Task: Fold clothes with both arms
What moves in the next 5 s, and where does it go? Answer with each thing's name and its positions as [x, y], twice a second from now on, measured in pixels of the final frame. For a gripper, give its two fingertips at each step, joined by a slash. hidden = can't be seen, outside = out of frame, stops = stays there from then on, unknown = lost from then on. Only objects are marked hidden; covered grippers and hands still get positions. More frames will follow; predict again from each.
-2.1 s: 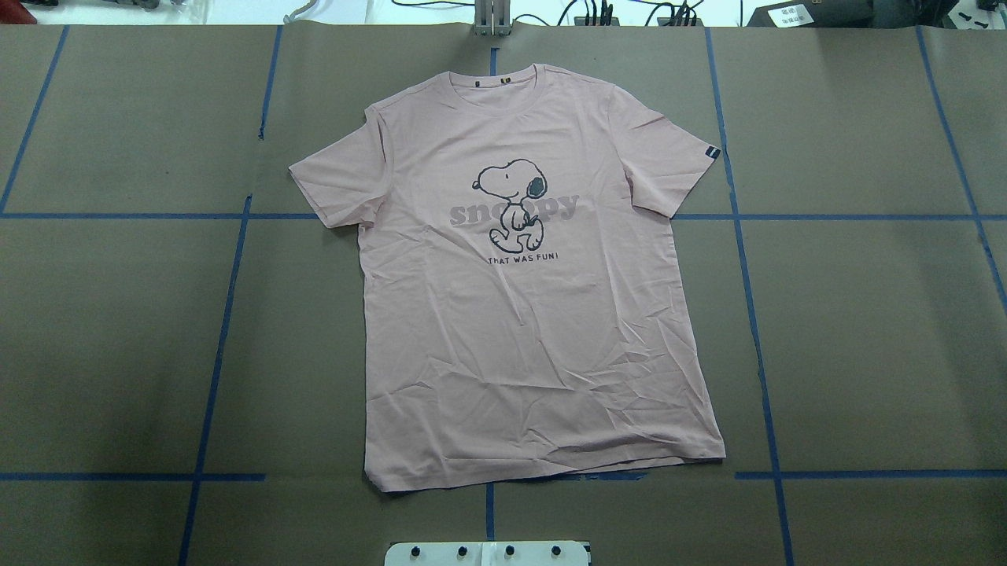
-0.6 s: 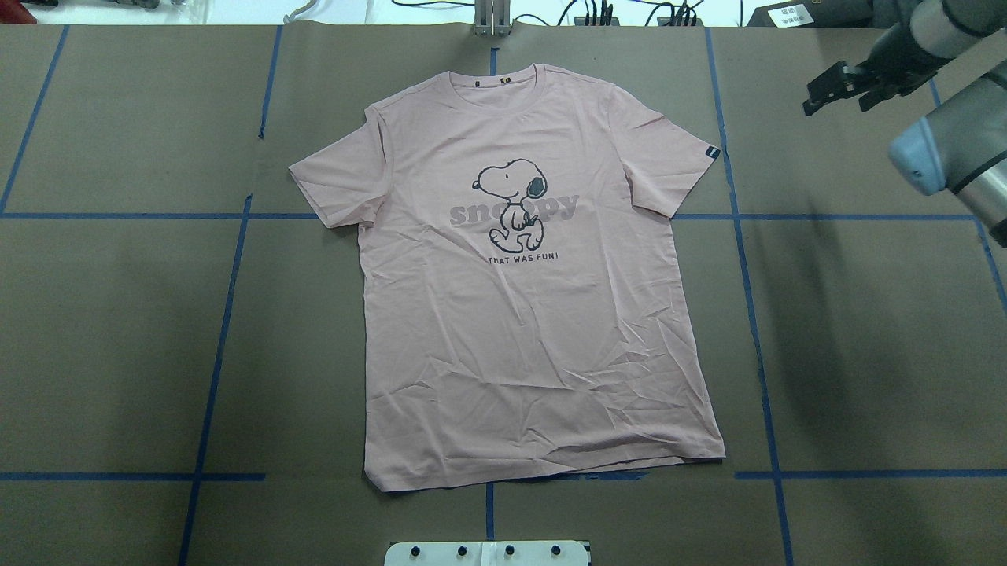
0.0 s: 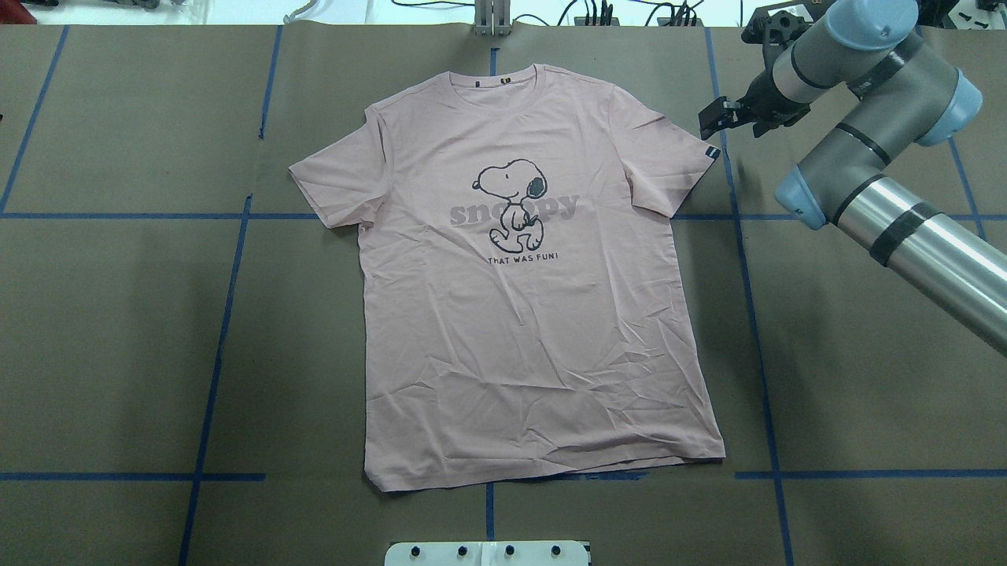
robot's left gripper: outside/[7, 124] outside/[13, 123] outside/[12, 123] outside/[12, 123] outside/[12, 124] outside/[11, 124] outside/[15, 120] [56, 103]/[113, 111] [208, 159]/[263, 156] [275, 180]/[323, 177] [281, 181]/[325, 178]
robot's right gripper: [693, 138]/[741, 135] [690, 150]/[734, 146] [693, 151]/[719, 148] [692, 144]/[693, 144] [627, 138]/[629, 138] [564, 140]/[565, 140] [544, 132]/[559, 131] [538, 144]/[586, 146] [617, 170]/[674, 174] [665, 179]/[724, 184] [672, 188]/[732, 193]

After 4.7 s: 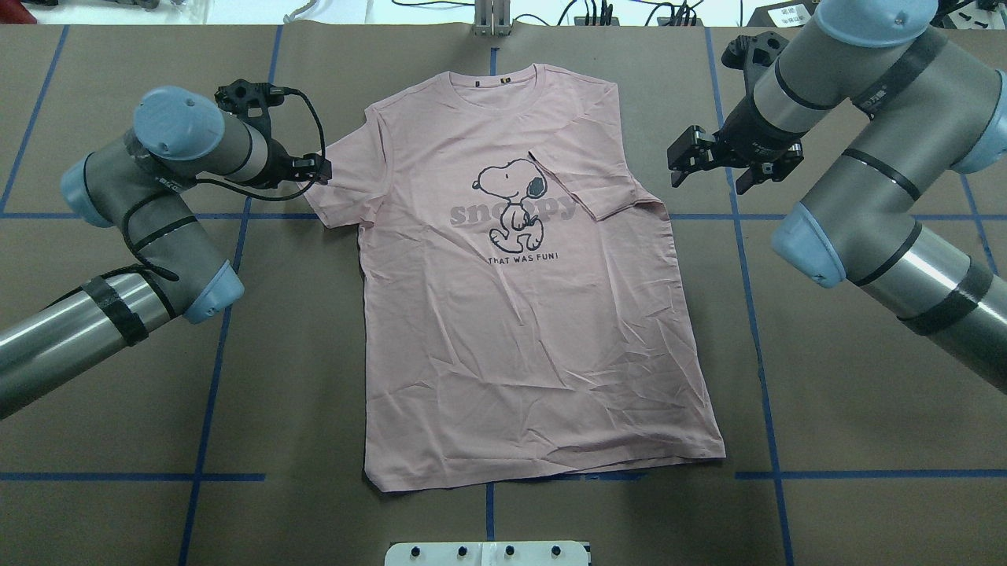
robot's left gripper: [279, 183]/[325, 180] [282, 178]/[324, 175] [294, 172]/[320, 170] [320, 160]/[320, 160] [388, 135]/[388, 134] [439, 148]/[440, 148] [432, 163]/[466, 151] [408, 216]/[462, 198] [384, 231]/[442, 214] stops
robot's right gripper: [671, 183]/[730, 189] [673, 193]/[733, 198] [672, 199]/[731, 203] [671, 204]/[730, 209] [673, 214]/[733, 218] [672, 217]/[731, 220] [660, 234]/[719, 238] [651, 303]/[709, 310] [672, 362]/[728, 371] [681, 408]/[740, 417] [683, 432]/[743, 441]

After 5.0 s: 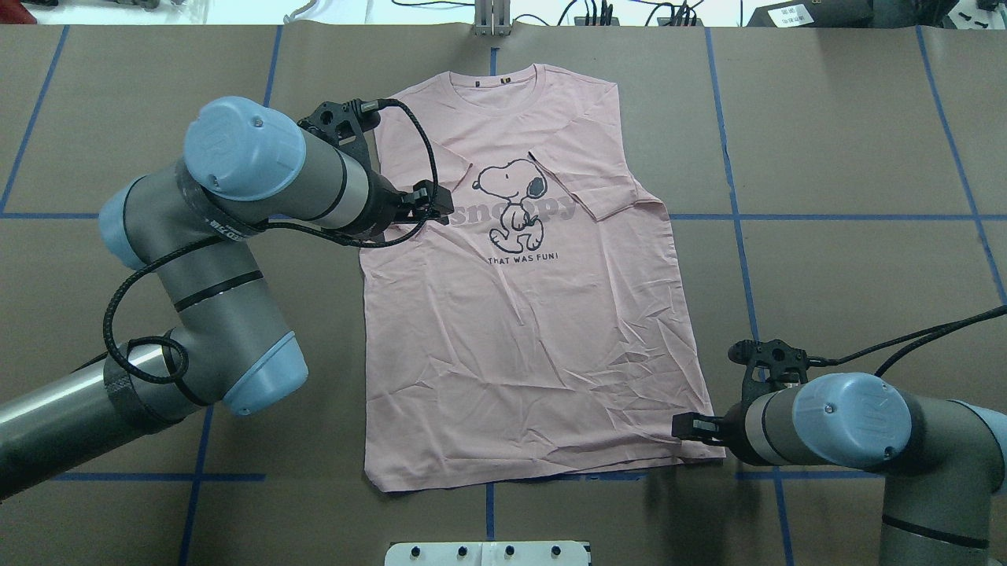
robot's left gripper: [386, 234]/[444, 217] [386, 234]/[444, 217] [384, 235]/[442, 218] [381, 243]/[439, 226] [343, 341]/[400, 320] [347, 469]/[405, 439] [361, 486]/[418, 456] [369, 486]/[422, 457] [373, 485]/[423, 458] [386, 480]/[418, 463] [398, 471]/[400, 470]
robot's right gripper: [683, 431]/[743, 441] [685, 438]/[739, 446] [695, 442]/[724, 447] [706, 443]/[708, 443] [698, 438]/[700, 438] [690, 434]/[691, 435] stops

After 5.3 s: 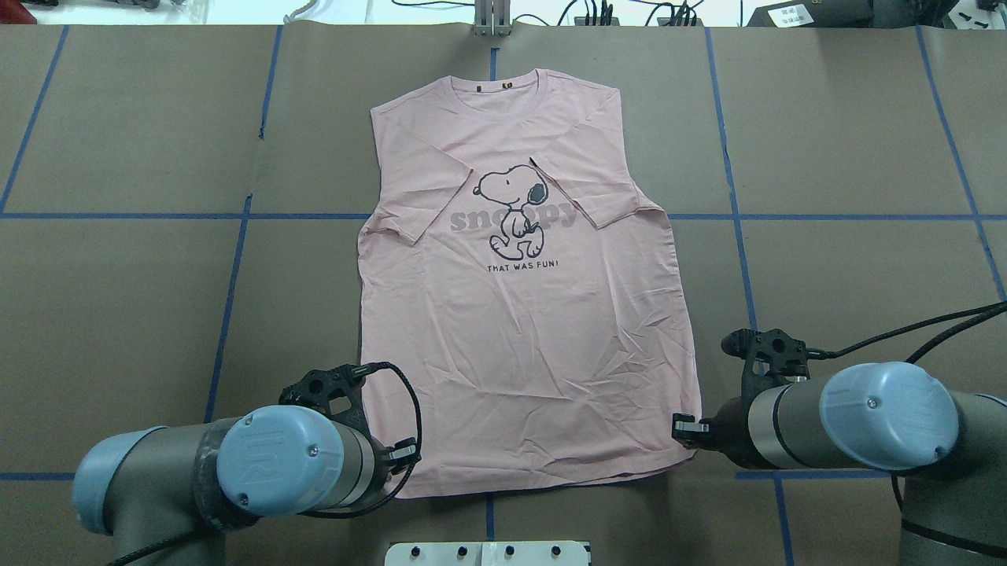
pink Snoopy T-shirt: [521, 292] [511, 315] [511, 343] [508, 341] [510, 286] [509, 263] [505, 244] [504, 235] stops
robot's left gripper: [386, 471]/[387, 471] [356, 479]/[358, 479] [336, 508]/[339, 508] [337, 484]/[339, 483] [322, 358]/[324, 357] [344, 245]/[346, 244] [335, 182]/[336, 182] [350, 166]/[352, 165] [359, 159]/[361, 159] [363, 158]/[364, 158] [354, 162]/[375, 152]
robot's right gripper: [687, 439]/[688, 439] [686, 478]/[688, 479] [685, 546]/[687, 547] [675, 482]/[676, 482] [658, 335]/[660, 336] [631, 218]/[632, 218] [638, 159]/[639, 159] [636, 138]/[637, 138] [629, 134]/[631, 135] [626, 135]/[628, 136] [614, 136]/[636, 146]

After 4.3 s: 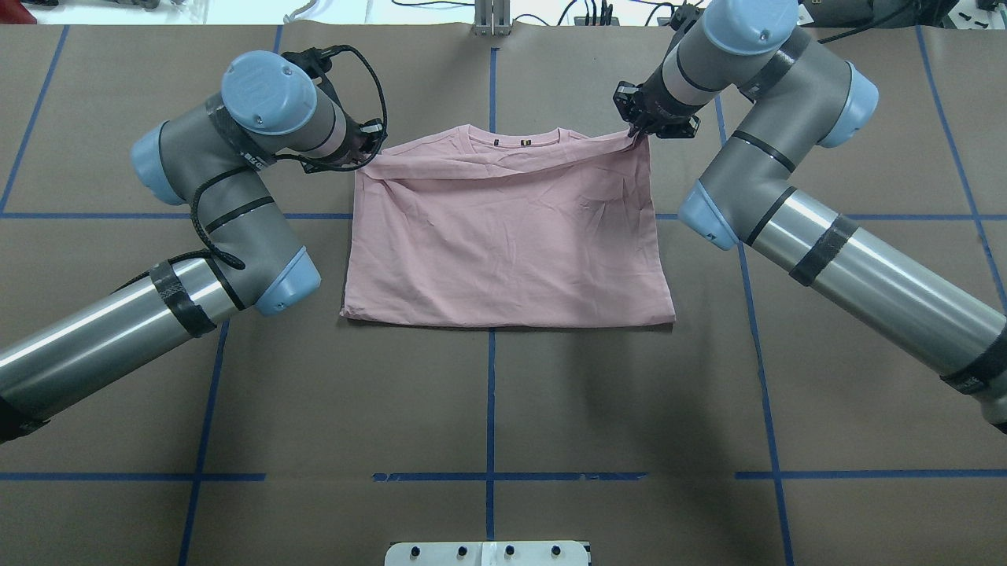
pink Snoopy T-shirt: [507, 234] [506, 234] [506, 234] [505, 234] [505, 234] [505, 234] [505, 234] [505, 234] [535, 262] [570, 299] [599, 350]
robot's left gripper: [362, 159]/[363, 158] [363, 158]/[366, 157] [343, 165]/[386, 146] [345, 164]/[396, 140] [346, 174]/[398, 148] [335, 184]/[386, 158] [335, 192]/[387, 166] [334, 193]/[387, 168] [335, 192]/[388, 167] [337, 190]/[389, 165] [344, 197]/[397, 172]
robot's right gripper: [628, 134]/[629, 134] [623, 138]/[626, 139] [606, 131]/[648, 150] [629, 191]/[680, 213] [641, 283]/[694, 299] [637, 313]/[683, 324] [648, 317]/[680, 325] [662, 321]/[663, 321] [681, 336]/[682, 336] [729, 443]/[730, 443] outside

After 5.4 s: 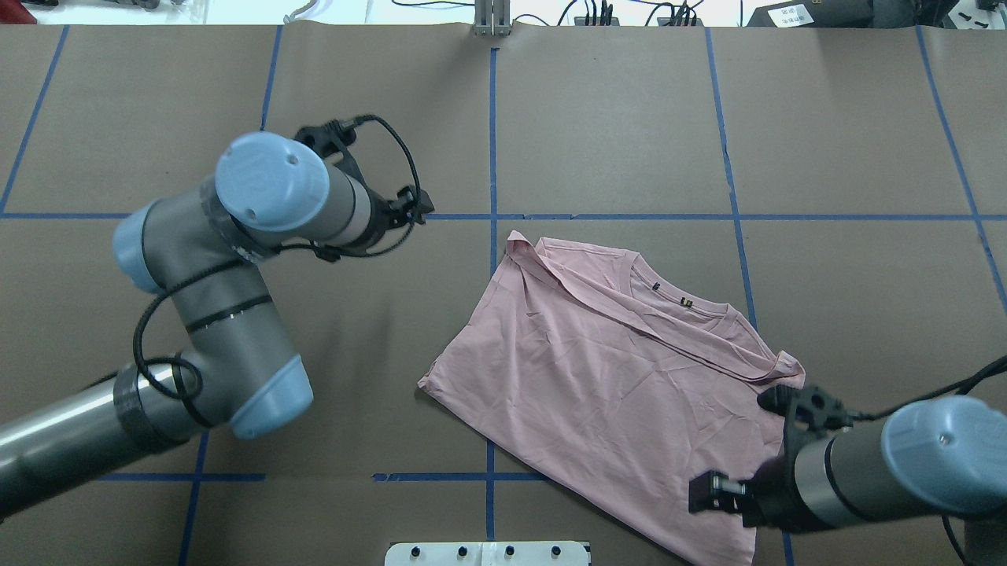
pink Snoopy T-shirt: [622, 390] [622, 390] [622, 390] [622, 390] [611, 382] [582, 363] [553, 344] [535, 317] [517, 289] [506, 271] [503, 269]
robot's left gripper: [370, 258]/[424, 230] [406, 369]/[457, 334] [406, 390]/[455, 356] [413, 387]/[452, 361] [435, 374]/[436, 373] [419, 327]/[420, 327] [391, 239]/[392, 238] [400, 157]/[401, 156] [425, 119]/[426, 119] [427, 112]/[428, 111] [404, 114]/[434, 106]
robot's right gripper: [693, 504]/[741, 516] [666, 388]/[726, 414] [658, 371]/[717, 398] [658, 371]/[716, 397] [657, 370]/[716, 397] [658, 370]/[717, 397] [655, 364]/[713, 390] [650, 353]/[707, 380] [645, 347]/[702, 373] [635, 334]/[691, 359] [633, 329]/[689, 355]

